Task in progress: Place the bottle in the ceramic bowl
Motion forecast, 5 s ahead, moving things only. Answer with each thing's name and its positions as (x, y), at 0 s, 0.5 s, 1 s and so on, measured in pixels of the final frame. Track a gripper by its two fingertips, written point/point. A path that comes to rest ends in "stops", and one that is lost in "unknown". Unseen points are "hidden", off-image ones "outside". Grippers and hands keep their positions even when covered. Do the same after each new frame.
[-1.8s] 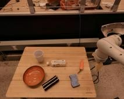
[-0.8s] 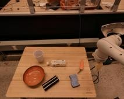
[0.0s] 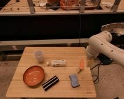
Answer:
robot's right gripper: (87, 67)/(83, 54) (81, 65)/(77, 52) (74, 65)/(70, 52) (71, 65)/(67, 53) (68, 65)/(64, 54) (65, 66)/(61, 55) (63, 67)/(60, 57) (63, 68)/(59, 58) (62, 69)/(59, 59) stops

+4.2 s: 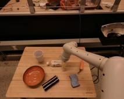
clear plastic bottle with white label: (58, 63) (57, 63) (57, 63) (57, 63) (56, 62) (55, 62) (52, 62) (48, 63) (43, 65) (39, 69) (36, 71)
robot's right gripper: (62, 69)/(59, 59) (62, 70)/(59, 60) (61, 69)/(59, 61) (61, 67)/(59, 63) (60, 64)/(60, 64) (59, 63)/(59, 63) (57, 63)/(57, 62) (53, 63)/(53, 62) (48, 66)/(47, 65) (44, 68)/(44, 67) (42, 70)/(42, 69)

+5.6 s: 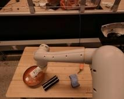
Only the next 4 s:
clear plastic bottle with white label: (35, 72) (34, 73) (34, 74) (33, 75) (32, 76) (31, 76) (30, 76) stops
robot's right gripper: (41, 71)/(40, 70) (40, 71)/(40, 71) (39, 72)/(39, 72) (38, 73)/(37, 72) (37, 73)/(36, 73) (36, 73)/(35, 73) (36, 74)/(33, 72) (37, 75)/(31, 71) (38, 76)/(30, 71)

